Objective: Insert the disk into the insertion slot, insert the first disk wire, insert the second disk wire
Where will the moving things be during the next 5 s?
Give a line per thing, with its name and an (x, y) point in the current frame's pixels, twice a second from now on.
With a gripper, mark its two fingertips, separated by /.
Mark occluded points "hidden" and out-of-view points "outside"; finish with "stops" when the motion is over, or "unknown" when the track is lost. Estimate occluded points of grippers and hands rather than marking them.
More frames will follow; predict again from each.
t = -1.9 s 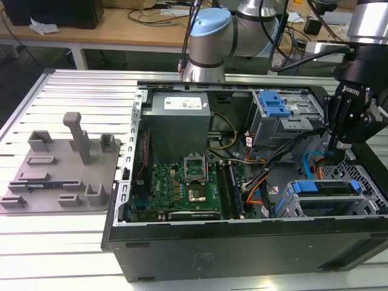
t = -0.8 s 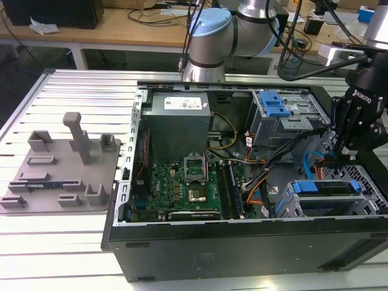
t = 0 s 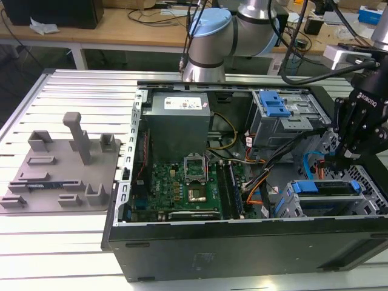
black disk power connector: (335, 165) (333, 160) (333, 159) (333, 159) (334, 160) (334, 160) (334, 160) (335, 161) (337, 163) (339, 166) (342, 170)
gripper: (340, 162)/(342, 165) (338, 153)/(339, 156) (338, 153)/(339, 156) (338, 154)/(340, 157) (339, 155)/(341, 158) (340, 156)/(341, 159) (340, 156)/(341, 159) (340, 156)/(342, 159) (343, 158)/(345, 161) (345, 160)/(347, 163) (345, 163)/(347, 166)

